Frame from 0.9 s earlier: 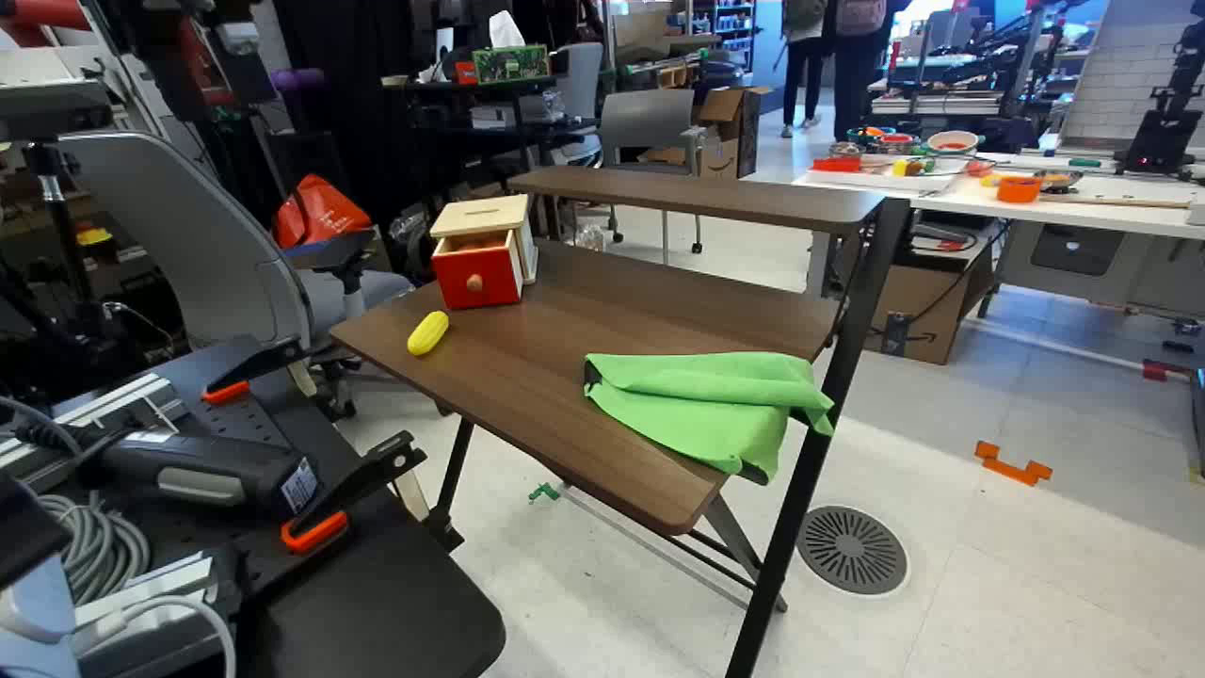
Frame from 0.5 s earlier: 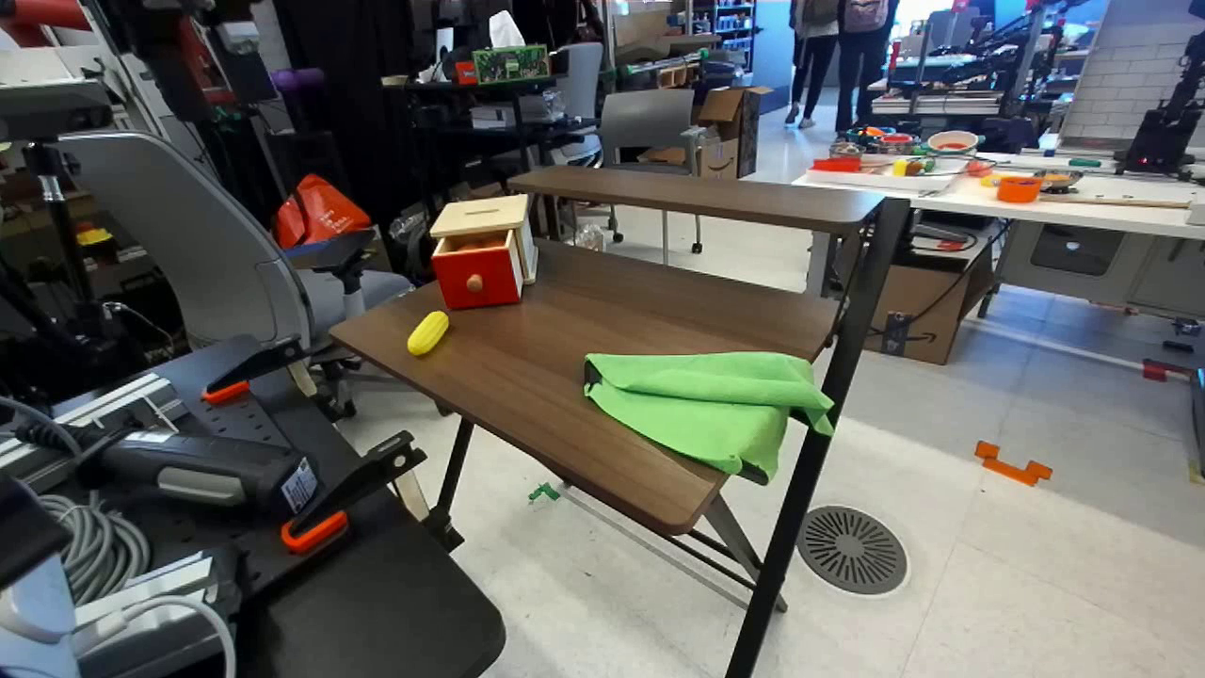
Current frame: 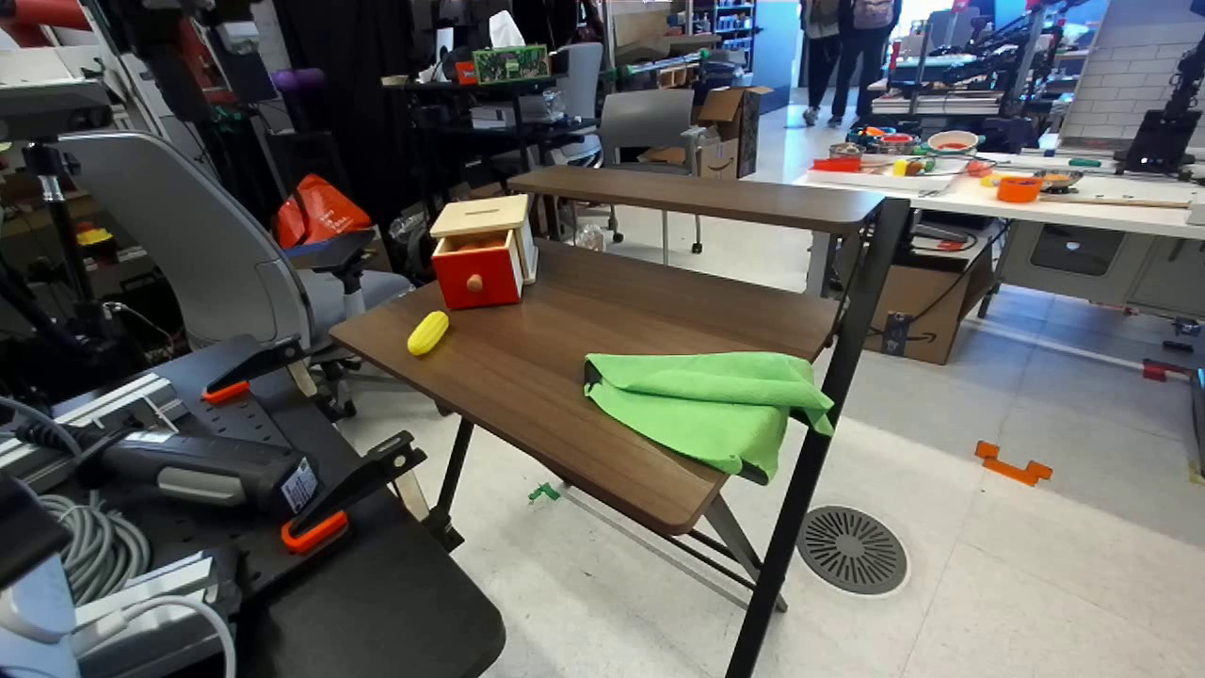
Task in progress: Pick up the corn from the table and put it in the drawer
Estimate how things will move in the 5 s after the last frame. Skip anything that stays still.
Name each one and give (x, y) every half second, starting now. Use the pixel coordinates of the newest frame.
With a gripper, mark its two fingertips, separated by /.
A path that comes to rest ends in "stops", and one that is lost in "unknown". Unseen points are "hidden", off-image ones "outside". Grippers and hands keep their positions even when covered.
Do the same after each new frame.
yellow toy corn: (427, 333) (427, 333) (427, 333) (427, 333) (427, 333) (427, 333) (428, 333) (429, 333) (453, 313) (465, 254) (463, 216)
gripper: (260, 96)/(203, 114) (260, 96)/(203, 114) (336, 116)/(278, 125) (385, 224)/(325, 223) (417, 284)/(360, 279) (438, 312)/(385, 307) (447, 329)/(399, 321) (449, 338)/(420, 333) (468, 321)/(457, 318) (480, 247)/(471, 243) (476, 214)/(469, 208)

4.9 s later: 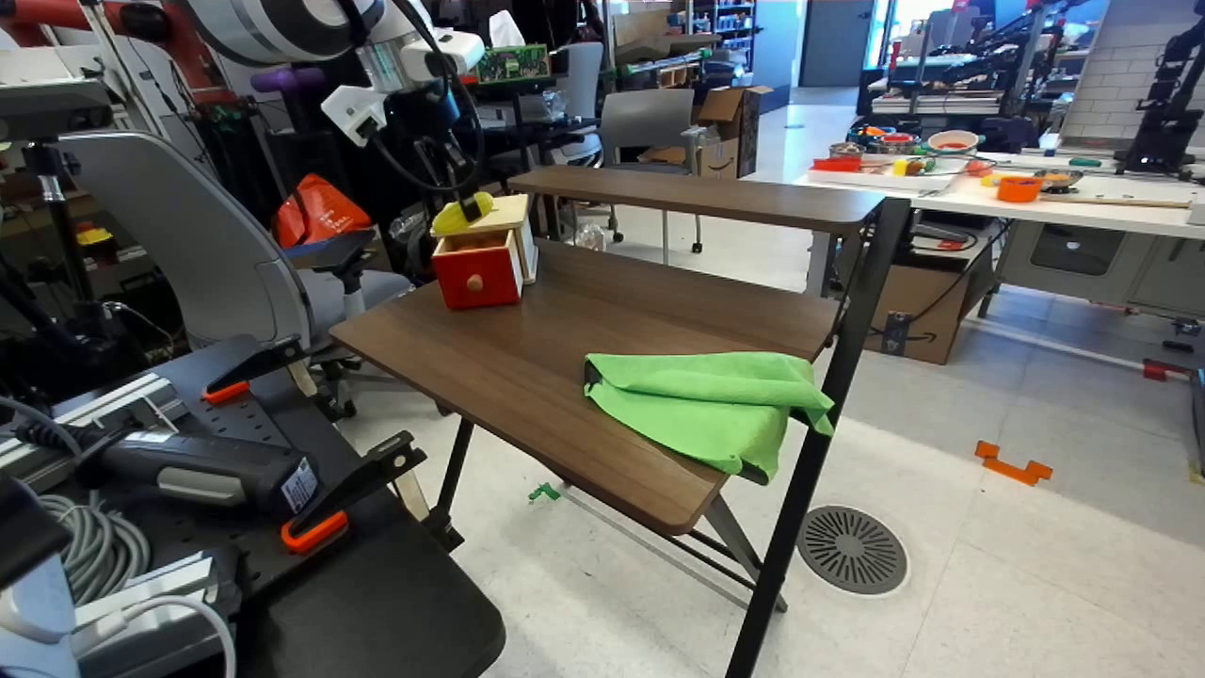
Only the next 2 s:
yellow toy corn: (461, 215) (467, 221) (471, 235) (473, 243) (476, 250)
gripper: (475, 217)/(469, 212) (479, 225)/(474, 219) (483, 239)/(478, 233) (484, 248)/(479, 242) (489, 254)/(475, 236)

